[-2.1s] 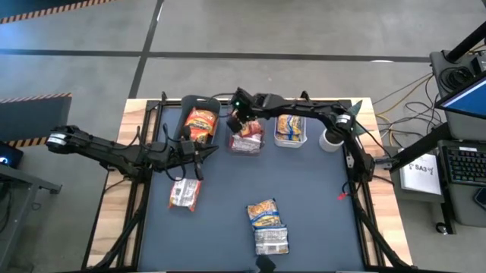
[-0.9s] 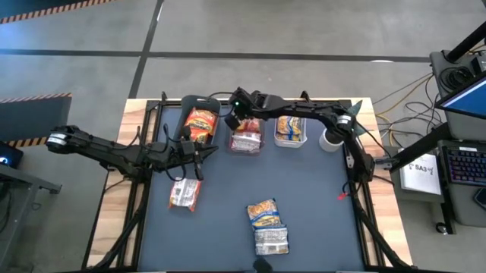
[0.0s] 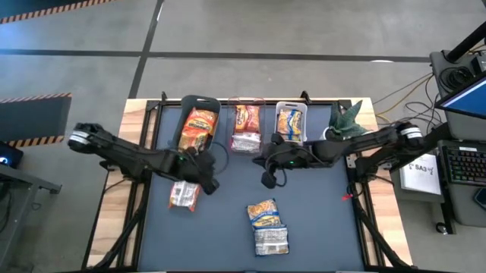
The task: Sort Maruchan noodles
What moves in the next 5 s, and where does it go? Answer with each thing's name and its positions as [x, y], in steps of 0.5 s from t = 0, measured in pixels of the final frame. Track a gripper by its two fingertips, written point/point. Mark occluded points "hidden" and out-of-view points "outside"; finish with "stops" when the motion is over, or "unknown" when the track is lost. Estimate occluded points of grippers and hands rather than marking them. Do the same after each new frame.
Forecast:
orange Maruchan noodle packet: [185, 194] [185, 194] [185, 194] [185, 194] [187, 194] [190, 194] [192, 194] [193, 195] [205, 197] [210, 198] [210, 199]
robot's left gripper: [214, 169]/[214, 169] [198, 193]/[201, 196] [191, 194]/[198, 200] [192, 192]/[197, 195] [198, 196]/[198, 196] [209, 195]/[209, 195] [190, 191]/[190, 191] [183, 187]/[183, 187] [206, 193]/[206, 193] [203, 197]/[203, 197] [200, 204]/[200, 204]
robot's right gripper: [252, 160]/[252, 160] [261, 160]/[261, 160] [260, 161]/[260, 161] [260, 161]/[260, 161] [260, 162]/[260, 162] [259, 169]/[259, 169] [255, 171]/[255, 171] [254, 170]/[254, 170] [254, 171]/[254, 171] [245, 175]/[245, 175] [229, 187]/[229, 187]

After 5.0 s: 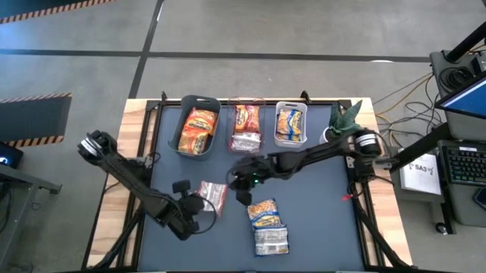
robot's left gripper: [200, 204]/[200, 204] [199, 204]/[199, 204] [197, 205]/[197, 205] [197, 205]/[197, 205] [198, 205]/[198, 205] [199, 205]/[199, 205] [201, 205]/[201, 205] [204, 208]/[204, 208] [201, 198]/[204, 204] [198, 189]/[202, 198] [199, 191]/[203, 200]
robot's right gripper: [229, 187]/[229, 187] [221, 188]/[221, 188] [219, 188]/[223, 180] [215, 187]/[220, 176] [214, 190]/[219, 180] [210, 191]/[214, 182] [211, 190]/[213, 185] [211, 190]/[212, 185] [212, 191]/[213, 186] [214, 194]/[214, 189] [216, 198]/[215, 192]

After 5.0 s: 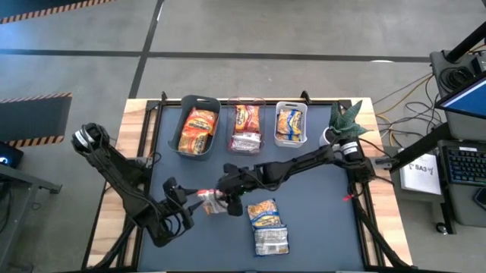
orange Maruchan noodle packet: [213, 201] [213, 201] [213, 201] [211, 202] [212, 201] [216, 201] [216, 189] [202, 159] [189, 141] stops
robot's left gripper: [199, 191]/[203, 201] [197, 193]/[201, 202] [198, 194]/[203, 205] [203, 196]/[207, 206] [205, 201]/[207, 204] [206, 203]/[208, 206] [209, 197]/[209, 198] [199, 152]/[199, 153] [188, 130]/[188, 131] [191, 133]/[192, 135] [195, 137]/[197, 146]
robot's right gripper: [216, 198]/[216, 192] [217, 203]/[216, 196] [217, 203]/[216, 197] [216, 203]/[215, 197] [216, 204]/[215, 196] [221, 202]/[220, 188] [243, 192]/[242, 177] [258, 185]/[257, 169] stops

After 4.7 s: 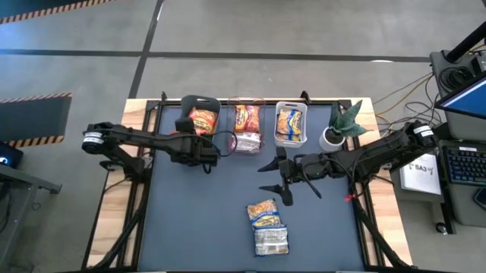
blue Maruchan noodle packet: [264, 215] [264, 215] [264, 215] [264, 215] [264, 215] [263, 215] [260, 208] [258, 190] stops
robot's left gripper: [192, 133]/[193, 137] [199, 136]/[201, 145] [217, 146]/[219, 153] [224, 162]/[226, 168] [227, 163]/[228, 169] [227, 163]/[228, 170] [227, 163]/[228, 170] [232, 174]/[232, 181] [245, 189]/[244, 192] stops
robot's right gripper: [259, 187]/[258, 172] [259, 187]/[258, 172] [261, 188]/[260, 174] [267, 199]/[268, 190] [277, 208]/[278, 205] [264, 214]/[264, 213] [260, 204]/[260, 204] [259, 190]/[259, 190] [274, 196]/[274, 196] [270, 196]/[271, 195] [267, 199]/[275, 191]

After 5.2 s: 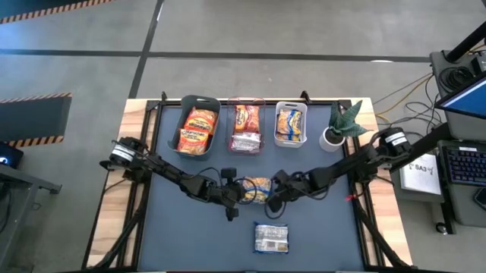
blue Maruchan noodle packet: [256, 190] [255, 187] [254, 187] [254, 188] [254, 188] [267, 164] [279, 139] [289, 120] stops
robot's left gripper: [245, 191]/[245, 191] [244, 191]/[244, 191] [244, 191]/[244, 191] [243, 186]/[243, 186] [238, 172]/[238, 172] [229, 163]/[229, 163] stops
robot's right gripper: [264, 200]/[274, 192] [256, 196]/[265, 188] [255, 195]/[261, 190] [255, 196]/[260, 191] [255, 195]/[258, 191] [260, 177]/[263, 174] [268, 156]/[270, 154] [288, 120]/[292, 119] [285, 125]/[289, 122] [286, 136]/[288, 131] [286, 135]/[288, 131]

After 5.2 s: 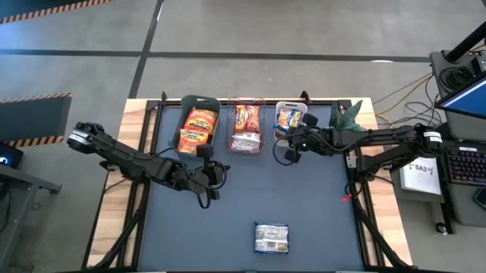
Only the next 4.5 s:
robot's left gripper: [230, 166]/[230, 166] [230, 166]/[230, 166] [230, 166]/[230, 166] [230, 166]/[230, 166] [230, 166]/[230, 166] [230, 166]/[230, 166] [230, 166]/[230, 166] [230, 166]/[230, 166] [231, 173]/[231, 173] [234, 194]/[234, 194]
robot's right gripper: [286, 135]/[288, 131] [286, 137]/[288, 132] [285, 140]/[290, 129] [284, 139]/[287, 132] [286, 136]/[286, 136] [289, 134]/[289, 134] [289, 134]/[289, 133] [288, 133]/[289, 129] [283, 151]/[284, 149] [278, 198]/[278, 198]

